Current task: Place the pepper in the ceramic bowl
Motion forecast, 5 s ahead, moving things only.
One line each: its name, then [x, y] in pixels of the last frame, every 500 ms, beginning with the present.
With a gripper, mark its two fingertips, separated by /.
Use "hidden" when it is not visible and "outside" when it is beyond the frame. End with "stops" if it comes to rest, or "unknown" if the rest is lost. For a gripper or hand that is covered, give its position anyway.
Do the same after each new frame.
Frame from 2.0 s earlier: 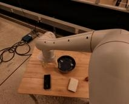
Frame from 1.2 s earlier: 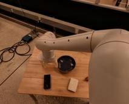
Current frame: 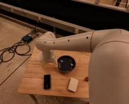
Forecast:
robot's right gripper: [46, 68]/[58, 67] [46, 68]/[58, 67] [46, 68]/[58, 67] [46, 68]/[58, 67] [46, 68]/[58, 67] [59, 65]/[70, 65] [70, 64]/[81, 68] [71, 65]/[82, 70] [74, 67]/[84, 72] [79, 69]/[89, 73] [82, 69]/[92, 75]

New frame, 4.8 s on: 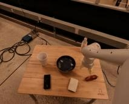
dark red pepper: [91, 78] [91, 78] [91, 78] [91, 78] [91, 77] [90, 74] [85, 68] [79, 62] [73, 60] [70, 60] [68, 60]
robot's right gripper: [81, 69]/[91, 74] [84, 70]/[94, 76] [85, 74]/[95, 80] [85, 76]/[95, 83] [88, 76]/[94, 80] [90, 75]/[91, 75] [85, 68]/[86, 68] [79, 63]/[80, 63] [73, 60]/[73, 60] [67, 60]/[71, 61] [63, 60]/[74, 61]

